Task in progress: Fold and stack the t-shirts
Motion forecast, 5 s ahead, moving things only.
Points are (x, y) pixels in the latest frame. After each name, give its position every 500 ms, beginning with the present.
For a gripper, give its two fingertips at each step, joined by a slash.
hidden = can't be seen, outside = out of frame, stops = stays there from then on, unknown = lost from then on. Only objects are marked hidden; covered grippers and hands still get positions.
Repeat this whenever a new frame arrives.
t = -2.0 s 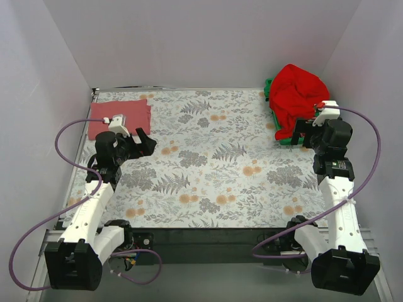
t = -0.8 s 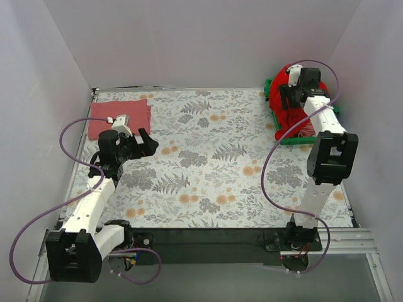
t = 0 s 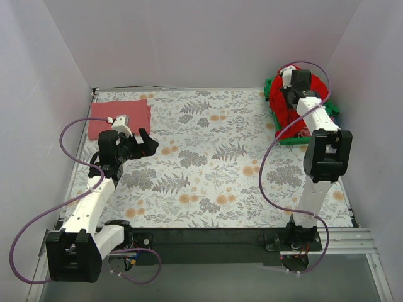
red t-shirt: (297, 99) (291, 101) (282, 96) (260, 116) (229, 167) (222, 177) (222, 177) (222, 177) (222, 177) (222, 156) (222, 141)
robot's left gripper: (139, 146)/(158, 143) (139, 145)/(158, 142) (140, 145)/(158, 143) (141, 145)/(159, 143) (147, 143)/(164, 144) (180, 163)/(192, 166) (191, 171)/(204, 175) (199, 167)/(204, 168) (201, 168)/(203, 168) (200, 132)/(201, 133) (191, 82)/(193, 83)
robot's right gripper: (293, 103)/(294, 103) (291, 86)/(292, 86) (288, 72)/(288, 72) (263, 78)/(263, 77) (233, 143)/(238, 133) (244, 171)/(250, 159) (243, 173)/(248, 161) (240, 170)/(244, 161) (227, 158)/(227, 158) (234, 103)/(234, 103) (253, 61)/(253, 61)

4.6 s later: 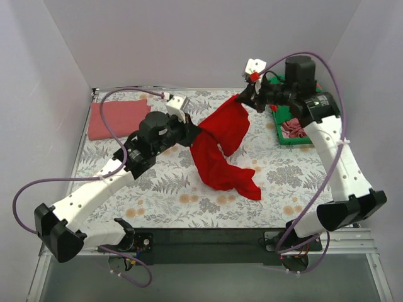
red t-shirt: (223, 148) (222, 139) (221, 130) (230, 144) (233, 159) (224, 173) (224, 174) (224, 174) (224, 174) (224, 174) (226, 164)
robot's left gripper: (200, 128)/(201, 129) (191, 81)/(193, 82) (195, 103)/(197, 104) (207, 132)/(208, 133) (204, 115)/(205, 116) (193, 122)/(208, 119) (174, 154)/(188, 153) (174, 187)/(186, 185) (177, 191)/(190, 190) (186, 187)/(191, 187) (186, 167)/(187, 167)
robot's right gripper: (235, 99)/(235, 99) (253, 61)/(253, 61) (253, 80)/(253, 80) (273, 98)/(273, 98) (274, 103)/(274, 103) (263, 124)/(272, 118) (219, 164)/(219, 150) (206, 164)/(204, 154) (207, 160)/(207, 160) (216, 142)/(216, 142) (228, 115)/(228, 115)

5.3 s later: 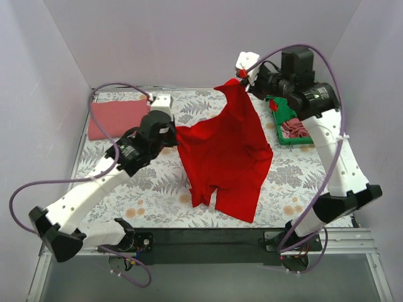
red t-shirt: (227, 152) (232, 110) (223, 129) (211, 142) (199, 154) (200, 152) (200, 152) stops
robot's left gripper: (174, 131)/(176, 131) (120, 85)/(122, 85) (84, 74)/(86, 75) (158, 125)/(160, 125) (152, 121)/(153, 121) (150, 107)/(152, 106) (141, 111)/(154, 105) (165, 153)/(178, 150) (171, 184)/(186, 181) (160, 193)/(173, 186) (166, 196)/(170, 194)
robot's right gripper: (241, 82)/(241, 82) (331, 29)/(331, 29) (368, 19)/(368, 19) (254, 61)/(254, 61) (230, 95)/(230, 95) (234, 73)/(236, 72) (233, 88)/(243, 82) (238, 159)/(240, 142) (250, 191)/(248, 176) (251, 197)/(249, 188) (253, 194)/(253, 194)

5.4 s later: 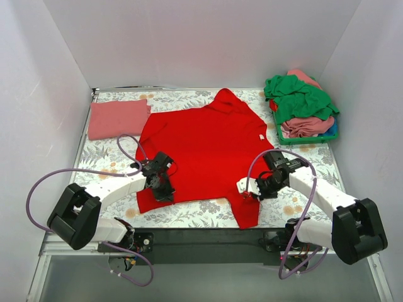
red t-shirt: (205, 157) (209, 167) (210, 171) stops
robot's left gripper: (172, 200)/(173, 200) (177, 216)/(179, 215) (177, 194)/(188, 192) (163, 150)/(173, 149) (159, 137)/(166, 136) (160, 140)/(165, 139) (156, 137)/(158, 137) (125, 127)/(130, 125) (126, 128)/(136, 125) (135, 148)/(149, 143) (140, 156)/(152, 151)
robot's right gripper: (258, 198)/(258, 198) (265, 211)/(265, 210) (257, 194)/(256, 183) (248, 172)/(249, 163) (246, 173)/(246, 164) (246, 174)/(246, 165) (246, 174)/(246, 165) (246, 174)/(246, 165) (246, 174)/(247, 165) (254, 163)/(257, 156) (262, 161)/(267, 155)

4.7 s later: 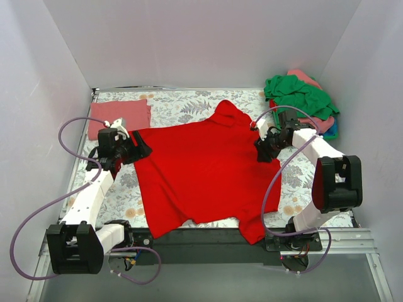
red t-shirt: (208, 171) (208, 171) (208, 171) (208, 171) (212, 173) (218, 176) stops
robot's right gripper: (258, 161)/(262, 154) (268, 166)/(274, 161) (275, 169)/(280, 165) (279, 168)/(279, 168) (285, 176)/(285, 176) (293, 185)/(293, 185) (288, 175)/(292, 171) (262, 144)/(265, 139) (241, 118)/(245, 114) (239, 121)/(243, 117) (241, 120)/(242, 119)

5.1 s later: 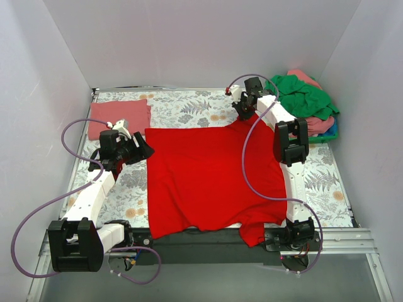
robot's left gripper: (142, 154)/(153, 150) (142, 154)/(153, 150) (142, 155)/(154, 151) (141, 155)/(153, 150) (142, 154)/(154, 150) (149, 162)/(158, 157) (152, 171)/(157, 168) (149, 175)/(152, 173) (146, 187)/(149, 185) (144, 183)/(147, 181) (155, 158)/(159, 156)
robot's right gripper: (241, 119)/(241, 119) (238, 111)/(238, 111) (243, 91)/(244, 91) (245, 102)/(254, 101) (252, 126)/(259, 118) (271, 166)/(276, 162) (272, 170)/(277, 166) (273, 172)/(278, 169) (275, 176)/(279, 172) (279, 185)/(283, 181) (280, 185)/(284, 180)

